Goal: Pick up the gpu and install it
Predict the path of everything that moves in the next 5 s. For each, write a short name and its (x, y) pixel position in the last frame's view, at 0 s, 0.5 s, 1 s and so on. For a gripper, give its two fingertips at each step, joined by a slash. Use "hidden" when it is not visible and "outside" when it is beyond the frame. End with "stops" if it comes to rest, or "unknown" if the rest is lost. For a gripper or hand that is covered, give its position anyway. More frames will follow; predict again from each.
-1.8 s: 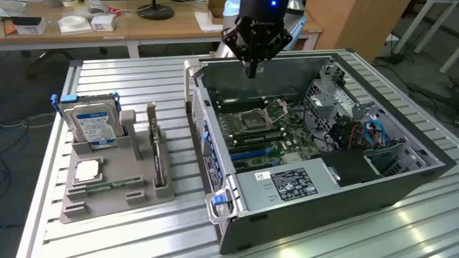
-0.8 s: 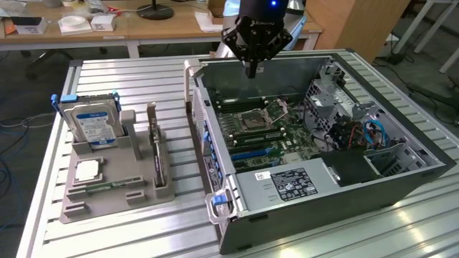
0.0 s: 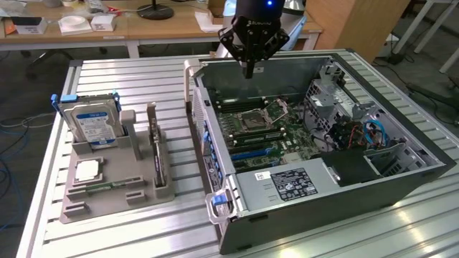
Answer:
gripper: (246, 78)/(246, 78) (243, 78)/(243, 78) (240, 78)/(240, 78) (237, 79)/(237, 79) (234, 79)/(234, 79) (232, 79)/(232, 79) (231, 79)/(230, 79) (229, 79)/(229, 79) (227, 80)/(227, 80) (225, 80)/(225, 80) (223, 80)/(223, 80)

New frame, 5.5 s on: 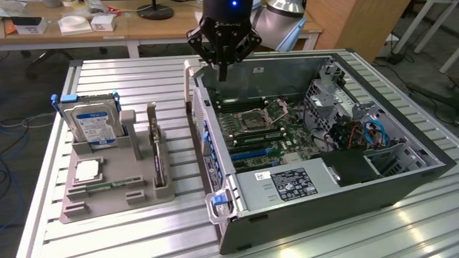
gripper: (221, 81)/(221, 81) (219, 81)/(219, 81) (218, 81)/(217, 81) (216, 81)/(216, 81) (215, 81)/(214, 81) (212, 82)/(212, 82) (210, 82)/(210, 82) (208, 82)/(208, 82) (206, 82)/(206, 82) (204, 83)/(204, 83) (202, 83)/(202, 83)

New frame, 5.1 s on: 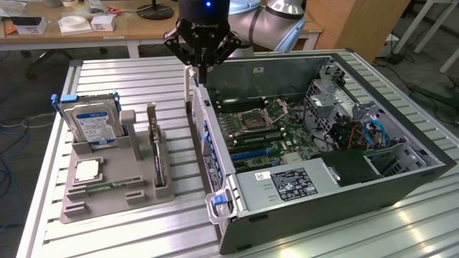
gripper: (201, 83)/(201, 83) (199, 83)/(199, 83) (196, 84)/(196, 84) (194, 84)/(193, 84) (191, 85)/(190, 85) (188, 85)/(187, 85) (185, 86)/(184, 86) (182, 86)/(182, 86) (179, 87)/(179, 87) (177, 88)/(176, 88) (173, 88)/(173, 88)

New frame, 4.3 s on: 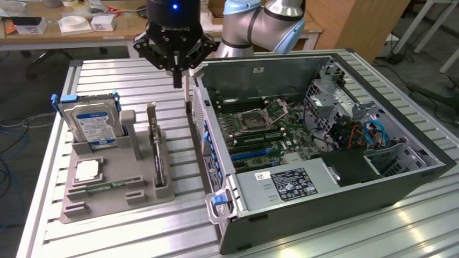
gripper: (178, 87)/(178, 87) (175, 88)/(175, 88) (171, 89)/(171, 89) (168, 89)/(168, 89) (165, 90)/(165, 90) (162, 90)/(161, 90) (158, 91)/(158, 91) (155, 92)/(155, 92) (152, 92)/(152, 92) stops

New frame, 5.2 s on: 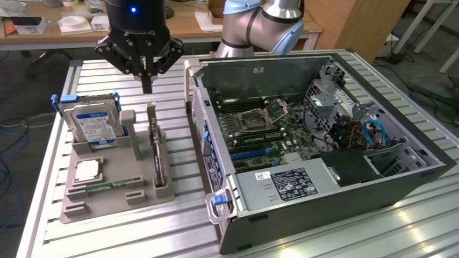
gripper: (148, 93)/(148, 93) (148, 93)/(148, 93) (151, 93)/(145, 93) (158, 92)/(138, 93) (160, 92)/(135, 93) (159, 92)/(134, 94) (158, 94)/(133, 96) (158, 96)/(133, 98) stops

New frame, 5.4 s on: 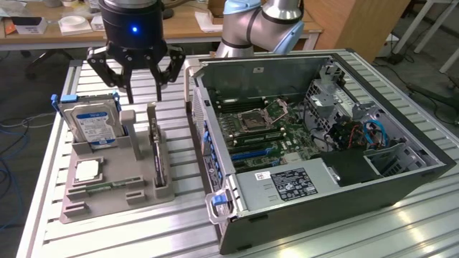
gripper: (158, 100)/(133, 103) (158, 101)/(133, 104) (158, 103)/(133, 105) (158, 104)/(133, 107) (158, 105)/(133, 108) (158, 106)/(133, 109) (158, 107)/(134, 110) (158, 108)/(134, 111) (158, 110)/(134, 113) stops

